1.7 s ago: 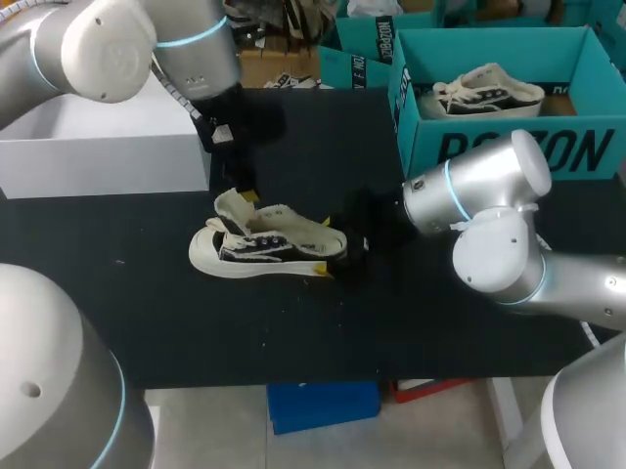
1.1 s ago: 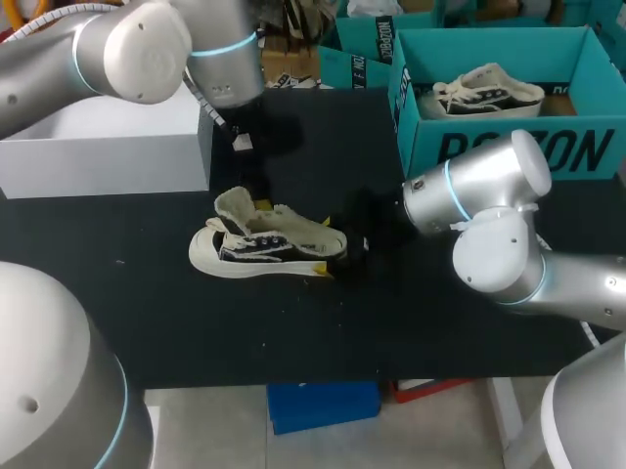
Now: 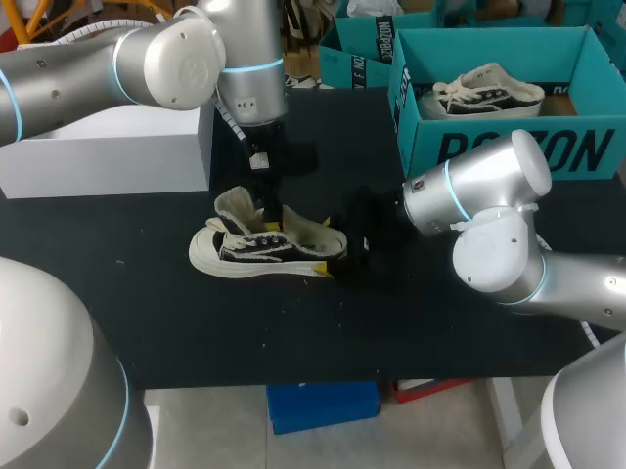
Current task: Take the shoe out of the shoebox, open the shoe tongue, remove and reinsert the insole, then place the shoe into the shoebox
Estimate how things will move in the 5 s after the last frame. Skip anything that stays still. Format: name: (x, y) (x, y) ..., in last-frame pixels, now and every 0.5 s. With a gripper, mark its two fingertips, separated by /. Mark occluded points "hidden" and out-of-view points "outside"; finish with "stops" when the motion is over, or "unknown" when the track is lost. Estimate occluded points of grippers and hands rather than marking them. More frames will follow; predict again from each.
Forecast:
robot's left gripper: (278, 236)/(278, 236) (278, 247)/(278, 247) (278, 253)/(278, 253) (280, 258)/(280, 258) (281, 264)/(281, 264) (283, 266)/(283, 266) (282, 259)/(280, 266) (273, 261)/(272, 269) (265, 263)/(265, 275) (266, 255)/(267, 268) (267, 242)/(270, 257)

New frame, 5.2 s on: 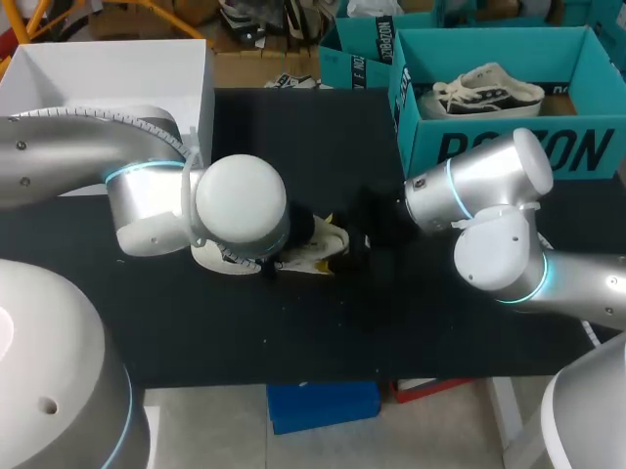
robot's left gripper: (266, 237)/(271, 253) (271, 241)/(274, 250) (275, 243)/(276, 250) (277, 242)/(277, 243) (275, 242)/(275, 242) (270, 234)/(270, 234) (279, 232)/(279, 232) (281, 233)/(281, 233) (282, 236)/(282, 236) (280, 237)/(280, 237) (278, 250)/(278, 250)

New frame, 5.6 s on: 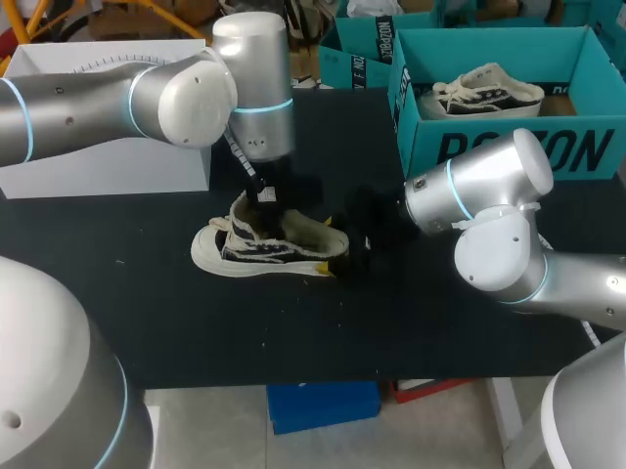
robot's left gripper: (281, 263)/(281, 263) (281, 267)/(281, 267) (282, 259)/(281, 269) (278, 260)/(278, 270) (275, 259)/(276, 266) (273, 248)/(276, 260) (275, 258)/(275, 260) (274, 257)/(274, 258) (275, 255)/(275, 256) (275, 248)/(275, 248) (274, 247)/(274, 248)

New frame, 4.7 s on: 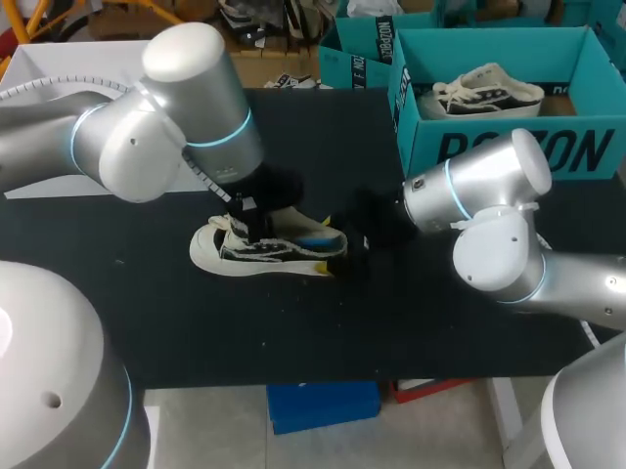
blue insole: (273, 248) (275, 249) (276, 251) (278, 251) (280, 251) (281, 250) (281, 248) (284, 241) (291, 222) (291, 195) (279, 185)
robot's left gripper: (273, 246)/(273, 246) (279, 251)/(279, 252) (293, 248)/(292, 259) (298, 252)/(297, 262) (311, 251)/(309, 262) (320, 250)/(319, 258) (319, 250)/(319, 253) (308, 245)/(308, 248) (310, 210)/(309, 212) (297, 173)/(297, 175) (278, 151)/(277, 152)

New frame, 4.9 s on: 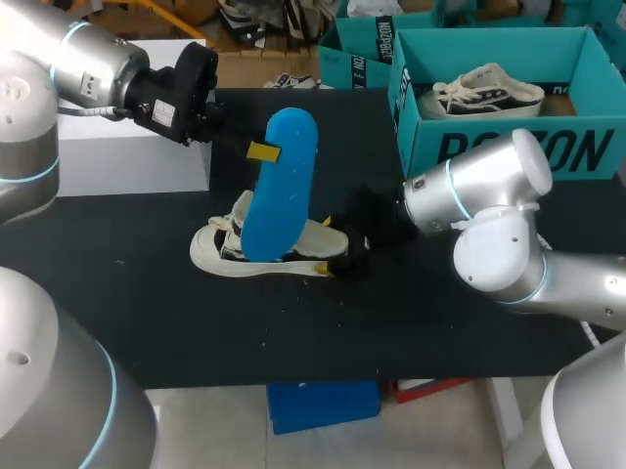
blue insole: (280, 186) (277, 185) (286, 154) (292, 127) (293, 120) stops
robot's left gripper: (280, 153)/(279, 154) (277, 151)/(276, 152) (276, 111)/(274, 112) (277, 80)/(276, 81) (274, 68)/(273, 68) stops
robot's right gripper: (314, 269)/(317, 237) (314, 269)/(317, 237) (314, 269)/(317, 237) (314, 269)/(317, 237) (314, 269)/(317, 237) (314, 269)/(317, 237) (331, 272)/(334, 235) (342, 253)/(347, 217) (339, 245)/(344, 208) (333, 241)/(337, 204) (328, 239)/(332, 203)

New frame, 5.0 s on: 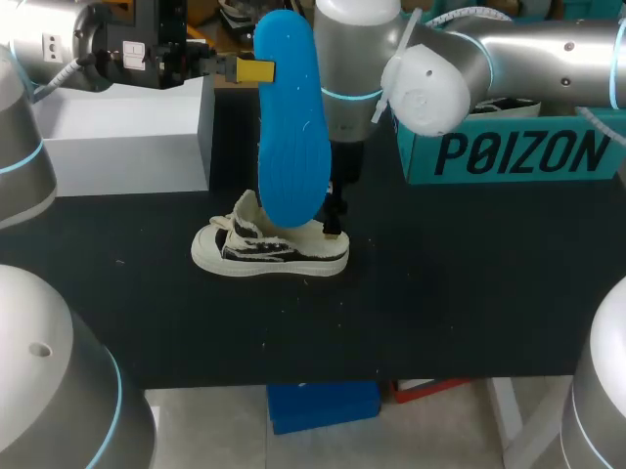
robot's right gripper: (328, 239)/(332, 203) (324, 238)/(328, 201) (326, 240)/(331, 201) (329, 245)/(335, 206) (331, 251)/(338, 211) (332, 254)/(339, 215) (333, 258)/(340, 220) (334, 260)/(340, 222) (336, 247)/(342, 209) (326, 231)/(330, 194) (304, 227)/(307, 191)

